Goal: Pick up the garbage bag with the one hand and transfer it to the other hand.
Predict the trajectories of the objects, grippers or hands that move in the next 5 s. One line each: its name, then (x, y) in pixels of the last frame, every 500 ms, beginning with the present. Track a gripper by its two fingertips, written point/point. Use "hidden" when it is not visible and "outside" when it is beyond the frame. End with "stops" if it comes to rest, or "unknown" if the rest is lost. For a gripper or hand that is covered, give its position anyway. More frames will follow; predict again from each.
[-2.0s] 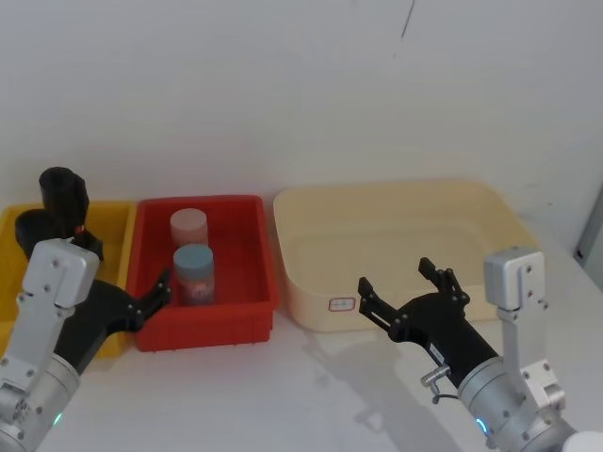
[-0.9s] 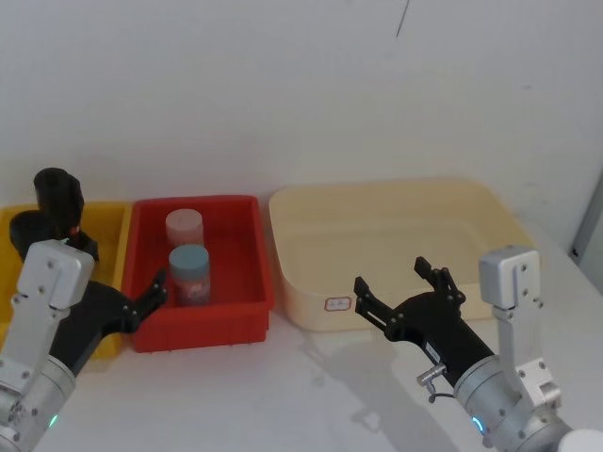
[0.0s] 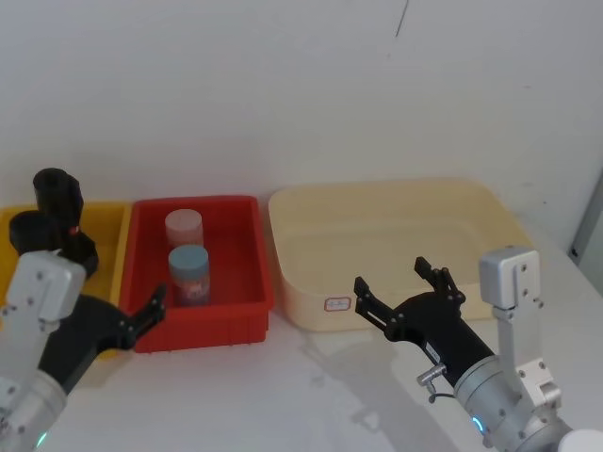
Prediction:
black garbage bag roll: (48, 270) (48, 270) (48, 270) (48, 270) (48, 270) (50, 269) (68, 264) (94, 223) (137, 185) (187, 190) (210, 199)
robot's left gripper: (103, 256)/(168, 284) (52, 288)/(121, 311) outside/(63, 298) outside/(62, 284) (15, 255)/(78, 269) (27, 237)/(79, 251) (60, 229)/(92, 241) (93, 189)/(120, 205) (136, 143)/(162, 161) (186, 152)/(209, 168) (210, 158)/(233, 174)
robot's right gripper: (358, 277)/(417, 257) (358, 277)/(417, 257) (358, 277)/(417, 257) (358, 277)/(417, 257) (358, 277)/(417, 257) (358, 277)/(417, 257) (358, 277)/(417, 257) (348, 270)/(405, 245) (315, 269)/(367, 231) (264, 285)/(307, 234) (228, 282)/(269, 229)

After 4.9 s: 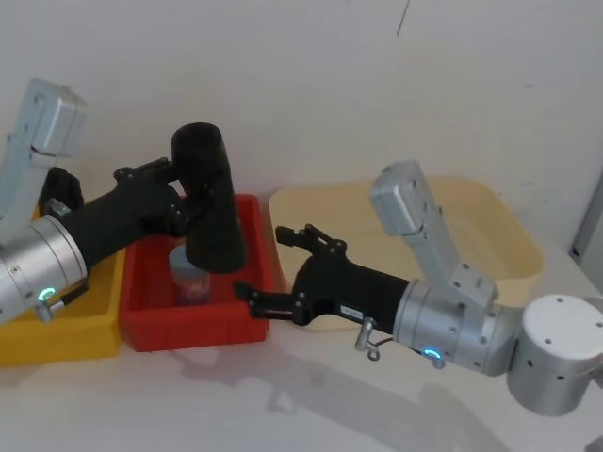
black garbage bag roll: (208, 199) (217, 199) (226, 199) (236, 200) (241, 201) (243, 203) (239, 205) (252, 186) (272, 165) (296, 152) (325, 206)
robot's left gripper: (207, 158)/(230, 174) (221, 157)/(244, 172) (230, 155)/(252, 170) (238, 157)/(260, 172) (248, 159)/(270, 175) (250, 157)/(272, 172) (242, 152)/(280, 177) (236, 150)/(284, 184) (207, 147)/(258, 181) (156, 137)/(215, 167) (101, 142)/(167, 168)
robot's right gripper: (233, 283)/(273, 230) (213, 273)/(255, 222) (207, 268)/(251, 220) (215, 254)/(259, 209) (216, 237)/(253, 202) (220, 228)/(245, 206) (216, 230)/(240, 209) (222, 213)/(247, 193) (245, 182)/(271, 164) (271, 170)/(297, 153) (297, 168)/(325, 150)

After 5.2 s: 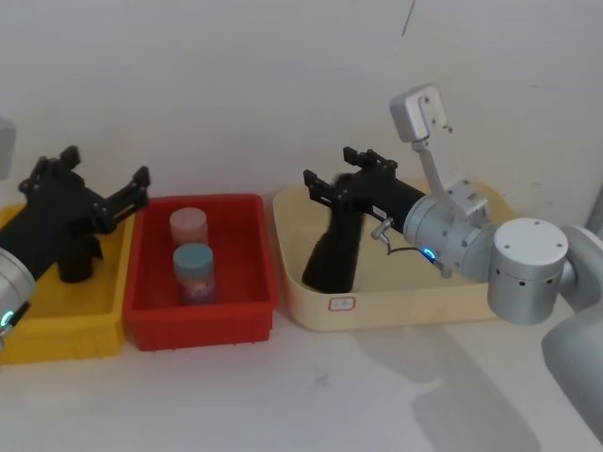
black garbage bag roll: (337, 240) (382, 259) (391, 263) stops
small jar with blue lid: (192, 275) (192, 275) (192, 275) (192, 275) (192, 275) (192, 275) (192, 275) (192, 274) (189, 273) (187, 263) (201, 210)
robot's left gripper: (80, 147)/(148, 170) (50, 155)/(121, 175) (42, 158)/(112, 177) stops
robot's right gripper: (302, 169)/(337, 148) (294, 175)/(341, 145) (282, 184)/(328, 152) (237, 211)/(277, 172) (190, 239)/(226, 198) (175, 256)/(209, 213) (165, 265)/(196, 221) (160, 267)/(192, 224) (162, 277)/(190, 237) (158, 253)/(181, 227) (172, 183)/(199, 163)

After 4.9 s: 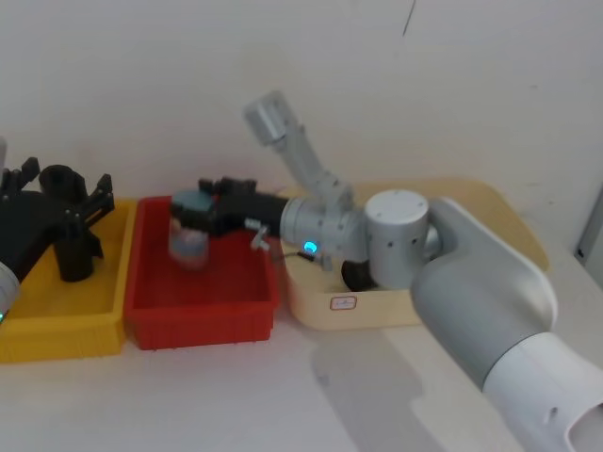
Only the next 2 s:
small jar with blue lid: (190, 229) (243, 135) (304, 140) (308, 244) (305, 245)
robot's right gripper: (166, 201)/(192, 179) (223, 109)/(252, 93) (303, 89)/(330, 75) (338, 98)/(380, 77) (339, 118)/(381, 93)

